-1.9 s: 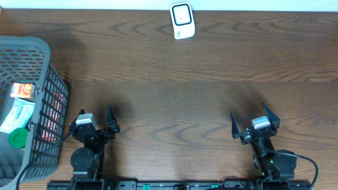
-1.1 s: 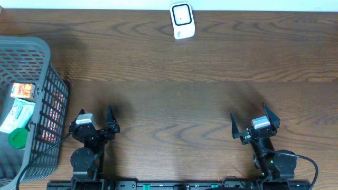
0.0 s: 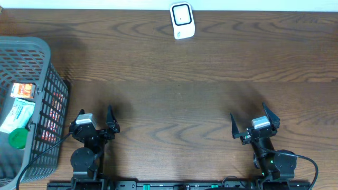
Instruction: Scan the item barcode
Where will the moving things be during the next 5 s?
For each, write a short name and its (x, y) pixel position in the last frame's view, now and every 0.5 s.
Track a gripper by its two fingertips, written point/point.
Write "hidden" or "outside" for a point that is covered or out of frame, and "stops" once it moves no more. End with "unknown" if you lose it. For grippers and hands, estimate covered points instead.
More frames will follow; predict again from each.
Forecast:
robot's left gripper: (84, 111)/(109, 107) (84, 111)/(109, 107) (91, 113)/(115, 110) (87, 107)/(112, 104) (83, 113)/(110, 110) (83, 112)/(110, 109) (94, 101)/(120, 99) (97, 102)/(122, 99) (81, 95)/(110, 88) (35, 107)/(61, 85) outside/(8, 97)

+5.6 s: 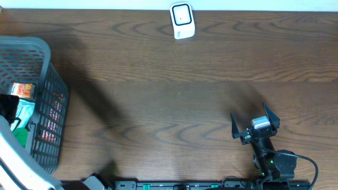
green-lidded jar: (20, 138) (20, 138) (20, 138) hidden hidden (13, 113) (51, 57) (106, 73) (163, 95) hidden hidden
robot's left gripper: (4, 141)/(10, 111) (13, 149)/(20, 122) (17, 154)/(24, 127) (23, 151)/(30, 126) (28, 150)/(34, 132) (12, 128)/(16, 107) (41, 68)/(48, 50) (132, 78)/(151, 74) (167, 95)/(183, 102) (167, 101)/(185, 111) (162, 93)/(183, 106)

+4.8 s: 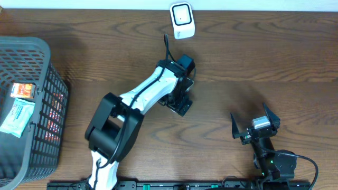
robot's left gripper: (163, 101)/(183, 113) (151, 78)/(177, 94) (117, 74)/(150, 86) (78, 68)/(113, 65) (54, 64)/(90, 54) (2, 67)/(37, 43) outside outside (5, 135)/(11, 107) (21, 142)/(24, 117) (27, 143)/(28, 118)

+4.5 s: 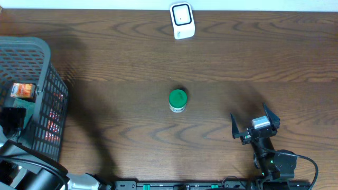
teal wipes packet: (17, 117) (17, 117) (17, 117) (17, 116) hidden hidden (89, 47) (141, 92) (152, 101) stops
robot's left gripper: (21, 142)/(24, 117) (27, 143)/(28, 118) (18, 145)/(20, 120) (14, 141)/(16, 118) (32, 114)/(32, 113) outside (109, 66)/(110, 65) (141, 99)/(141, 99) (121, 81)/(141, 75) outside/(5, 87) outside/(3, 92)

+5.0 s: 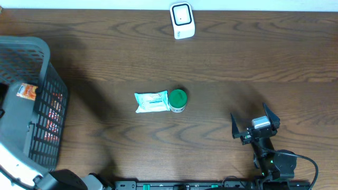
red snack bar: (53, 117) (53, 117) (53, 117) (52, 118) (51, 118) (51, 118) (52, 118) (53, 117) (52, 117) (48, 120) (48, 122)
robot's left gripper: outside/(3, 92) (19, 111)/(39, 93) (33, 117)/(51, 101) (44, 124)/(61, 108) (28, 142)/(49, 126) (30, 139)/(50, 122) (40, 126)/(57, 109) (48, 118)/(67, 104) (40, 127)/(63, 113) (37, 134)/(55, 114) (47, 127)/(55, 116)

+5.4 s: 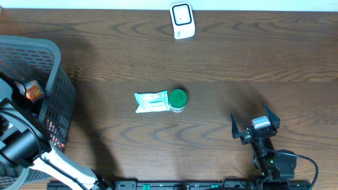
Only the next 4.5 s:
red snack bar: (48, 126) (33, 96) (39, 108) (42, 112) (40, 112) (38, 111) (36, 110) (44, 87) (110, 78) (199, 90)
robot's left gripper: (49, 130)/(54, 124) outside (1, 107)/(15, 78) (28, 120)/(29, 96) (46, 126)/(44, 104) (48, 123)/(47, 106) (44, 118)/(44, 117) outside (119, 56)/(120, 55) (199, 83)/(200, 83)

